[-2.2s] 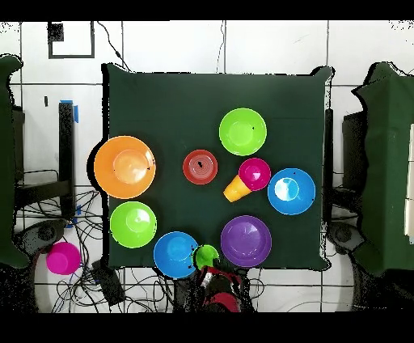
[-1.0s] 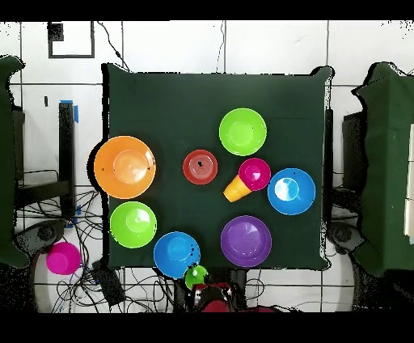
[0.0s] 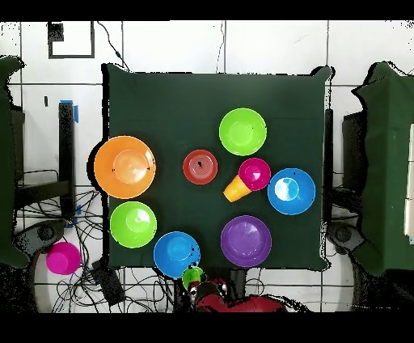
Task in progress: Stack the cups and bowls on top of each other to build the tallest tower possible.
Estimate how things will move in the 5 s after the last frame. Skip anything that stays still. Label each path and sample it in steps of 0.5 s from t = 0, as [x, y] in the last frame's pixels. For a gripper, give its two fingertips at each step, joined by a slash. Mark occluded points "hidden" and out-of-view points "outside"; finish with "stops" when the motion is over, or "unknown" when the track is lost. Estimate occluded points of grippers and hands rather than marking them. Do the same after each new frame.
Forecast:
small green cup: [193, 278] [198, 260] [203, 249] [201, 246] [197, 242] [203, 222] [198, 214] [191, 217] [190, 226] [197, 228] [200, 226]
gripper: [207, 270]/[207, 270] [212, 252]/[212, 252] [216, 248]/[216, 248] [212, 242]/[212, 242] [212, 232]/[212, 232] [220, 217]/[220, 217] [212, 207]/[212, 207] [200, 218]/[200, 218] [203, 225]/[203, 225] [210, 224]/[210, 224] [212, 220]/[212, 220]

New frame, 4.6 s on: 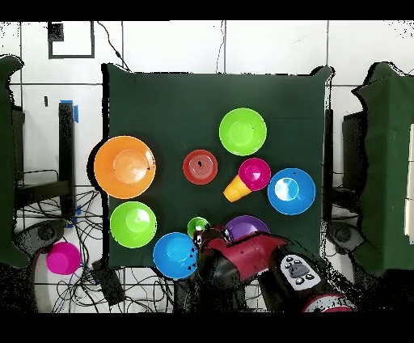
small green cup: [199, 228] [201, 226] [204, 226] [206, 223] stops
gripper: [209, 224]/[209, 224] [212, 222]/[212, 222] [205, 216]/[217, 214] [214, 216]/[226, 214] [250, 224]/[263, 227] [254, 221]/[268, 224] [233, 215]/[247, 214] [222, 220]/[234, 218] [219, 223]/[231, 222] stops

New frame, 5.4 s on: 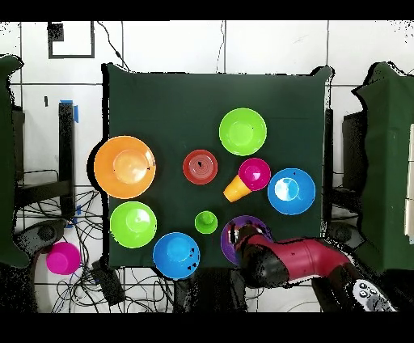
gripper: [236, 221]/[248, 220] [248, 212]/[260, 212] [230, 207]/[242, 206] [224, 205]/[235, 204] [233, 204]/[244, 203] [251, 212]/[263, 212] [249, 210]/[261, 210] [249, 210]/[261, 210] [246, 211]/[258, 210] [251, 209]/[262, 209] [268, 201]/[281, 202]

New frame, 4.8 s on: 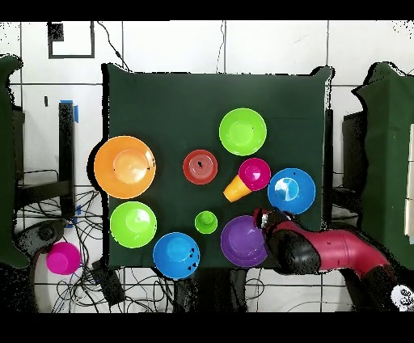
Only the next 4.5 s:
gripper: [263, 205]/[275, 206] [266, 191]/[279, 189] [245, 191]/[258, 186] [240, 193]/[251, 188] [247, 192]/[259, 188] [251, 191]/[262, 187] [260, 189]/[272, 185] [282, 188]/[295, 187] [299, 190]/[313, 190] [282, 189]/[296, 189]

